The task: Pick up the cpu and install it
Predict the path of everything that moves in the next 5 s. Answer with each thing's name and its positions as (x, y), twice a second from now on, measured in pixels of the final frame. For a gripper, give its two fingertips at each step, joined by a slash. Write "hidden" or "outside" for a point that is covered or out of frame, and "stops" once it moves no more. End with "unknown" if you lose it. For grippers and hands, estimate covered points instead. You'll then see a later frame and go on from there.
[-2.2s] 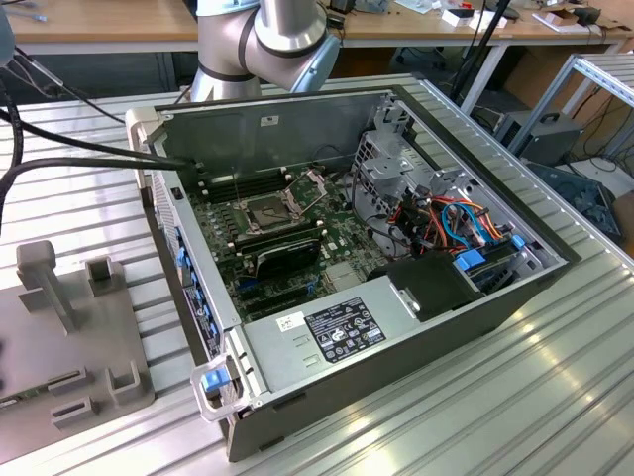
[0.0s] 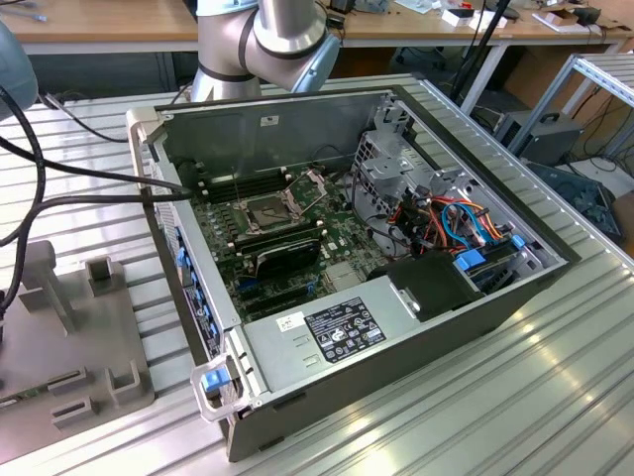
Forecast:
gripper: outside outside outside outside stops

